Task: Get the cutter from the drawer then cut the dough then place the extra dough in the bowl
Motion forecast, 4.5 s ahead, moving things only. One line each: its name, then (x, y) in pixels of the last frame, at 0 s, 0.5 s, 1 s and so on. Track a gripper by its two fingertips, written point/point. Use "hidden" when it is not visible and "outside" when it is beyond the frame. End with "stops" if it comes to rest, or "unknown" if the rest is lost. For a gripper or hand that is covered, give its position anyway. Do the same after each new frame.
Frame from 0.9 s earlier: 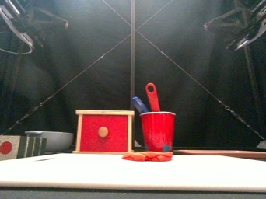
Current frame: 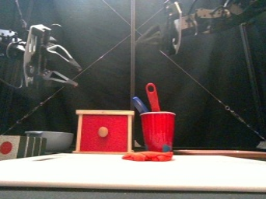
left gripper: (81, 70)/(76, 85) (91, 94)/(82, 108) (106, 115)/(92, 128) (111, 123)/(98, 135) (111, 127)/(99, 138) (110, 128)/(99, 138) (109, 130)/(100, 138) (108, 130)/(98, 138) (106, 129)/(96, 138) (105, 129)/(94, 138)
right gripper: (136, 42)/(136, 45) (115, 82)/(117, 84) (109, 107)/(111, 108) (111, 111)/(113, 112) stops

